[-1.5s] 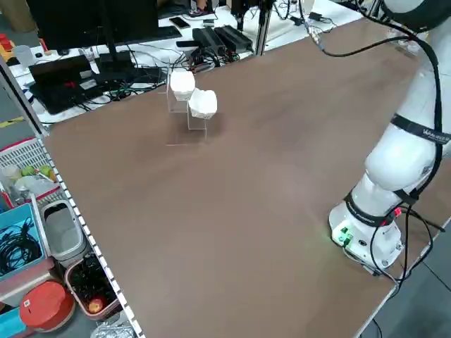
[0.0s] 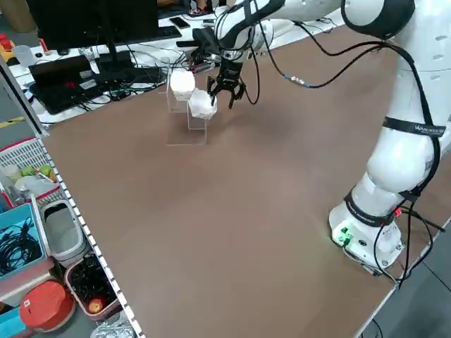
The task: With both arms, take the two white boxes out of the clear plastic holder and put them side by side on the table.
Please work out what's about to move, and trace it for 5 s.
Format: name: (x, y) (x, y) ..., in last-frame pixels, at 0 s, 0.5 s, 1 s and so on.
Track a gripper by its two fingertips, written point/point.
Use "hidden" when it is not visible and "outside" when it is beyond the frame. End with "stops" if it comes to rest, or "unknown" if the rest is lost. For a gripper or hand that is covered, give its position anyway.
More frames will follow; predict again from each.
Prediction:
white box: (203, 104) (203, 104) (205, 102) (214, 95) (223, 88) (242, 82) (275, 76) (308, 71) (331, 71) (337, 78) (343, 86)
robot's left gripper: (230, 108)/(213, 106) (223, 114)/(210, 111) (215, 116)/(211, 115) (213, 108)/(212, 108) (228, 96)/(228, 96) (258, 84)/(257, 84) (293, 71)/(293, 71) (323, 70)/(323, 70) (351, 78)/(351, 79) (357, 85)/(356, 86) (361, 76)/(354, 81)
robot's right gripper: outside outside outside outside outside outside outside (407, 1)/outside (407, 5)/(389, 1) stops

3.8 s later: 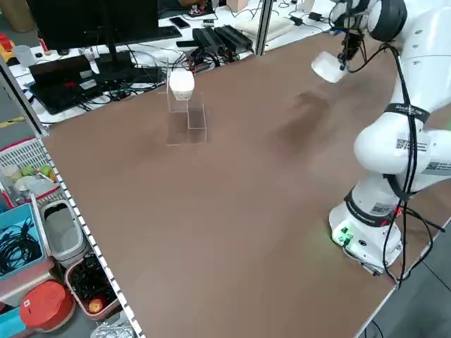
white box: (328, 68) (335, 75) (341, 83) (346, 89) stops
robot's left gripper: (342, 71)/(341, 71) (357, 86)/(357, 86) (359, 83)/(355, 85) (359, 57)/(348, 66) (314, 56)/(306, 63) (279, 63)/(266, 68) (251, 78)/(233, 76) (229, 84)/(209, 79) (211, 90)/(192, 84) (200, 96)/(184, 90) (189, 89)/(188, 89)
robot's right gripper: (407, 5)/(389, 1) (406, 5)/(388, 1) (406, 6)/(388, 1) (401, 11)/(383, 8) (389, 36)/(373, 34) (384, 58)/(370, 58) (373, 72)/(360, 73) (368, 82)/(356, 83) (365, 90)/(354, 90) (362, 92)/(353, 93) (360, 94)/(353, 94)

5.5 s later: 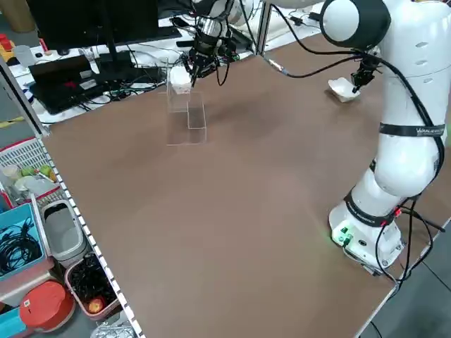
white box: (344, 89) (339, 81) (335, 71) (332, 59) (329, 46) (326, 50) (324, 54) (321, 56) (320, 57) stops
white box: (181, 79) (218, 67) (254, 62) (290, 66) (326, 71) (326, 72) (326, 74) (325, 75) (325, 76) (327, 80) (333, 87)
robot's left gripper: (192, 86)/(191, 86) (227, 71)/(227, 71) (271, 64)/(271, 64) (309, 70)/(309, 70) (337, 75)/(337, 75) (341, 78)/(341, 78) (339, 78)/(338, 78) (334, 80)/(334, 80) (335, 80)/(334, 80) (338, 83)/(337, 83) (343, 87)/(342, 88)
robot's right gripper: (354, 92)/(354, 92) (352, 89)/(351, 89) (345, 71)/(344, 71) (341, 54)/(341, 54) (338, 49)/(338, 49) (334, 57)/(334, 56) (329, 56)/(329, 56) (326, 58)/(326, 58) (324, 58)/(324, 58) (323, 61)/(323, 61) (322, 61)/(322, 61)

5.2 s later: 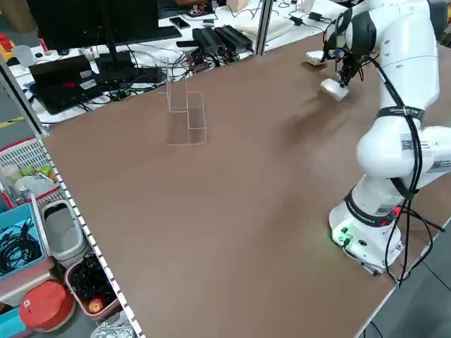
robot's left gripper: (345, 86)/(341, 88) (341, 80)/(329, 87) (323, 68)/(312, 75) (291, 50)/(281, 56) (269, 42)/(257, 49) (258, 36)/(244, 42) (253, 30)/(236, 34) (253, 34)/(236, 39) stops
robot's right gripper: (322, 62)/(321, 61) (322, 63)/(320, 59) (324, 64)/(319, 56) (329, 66)/(320, 55) (338, 72)/(323, 65) (344, 76)/(329, 75) (349, 73)/(335, 75) (350, 76)/(339, 78) (347, 78)/(336, 79) (347, 82)/(336, 83) (347, 83)/(336, 83)

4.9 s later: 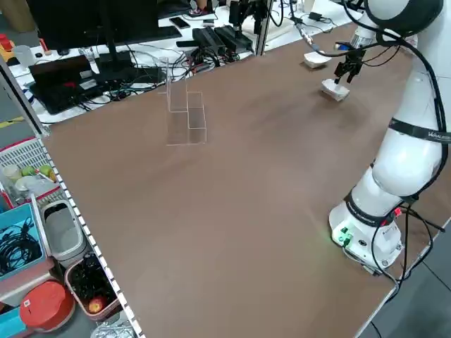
white box: (335, 89) (335, 89) (335, 89) (334, 89) (334, 89) (334, 85) (333, 72) (334, 58) (341, 40) (347, 23) (345, 30)
robot's left gripper: (256, 34)/(239, 39) (256, 34)/(238, 39) (261, 23)/(243, 29) (259, 21)/(242, 27) (259, 22)/(241, 27) (261, 15)/(242, 19) outside/(252, 2) (266, 10)/(247, 16) (266, 11)/(246, 18) stops
robot's right gripper: (347, 82)/(336, 83) (346, 87)/(337, 87) (343, 87)/(335, 87) (341, 88)/(336, 88) (339, 88)/(338, 88) (339, 87)/(339, 87) (342, 71)/(341, 71) (337, 60)/(337, 60) (343, 40)/(343, 40) (357, 24)/(357, 24) (354, 32)/(354, 32)

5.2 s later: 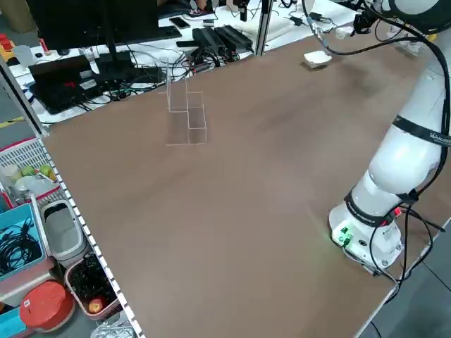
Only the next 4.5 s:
white box: (345, 32) (340, 42) (337, 47) (336, 49) stops
robot's left gripper: (264, 14)/(245, 21) (264, 15)/(245, 22) (262, 17)/(243, 24) (261, 17)/(242, 24) (260, 17)/(241, 24) (260, 15)/(241, 23) (260, 11)/(241, 18) (269, 4)/(249, 11) outside/(251, 6) (269, 3)/(249, 10)
robot's right gripper: (352, 36)/(352, 35) (346, 46)/(346, 46) (343, 51)/(343, 50) (342, 53)/(342, 53) (341, 55)/(340, 54) (342, 56)/(340, 52) (345, 58)/(339, 45) (346, 60)/(339, 48) (347, 57)/(339, 45) (353, 51)/(344, 41)

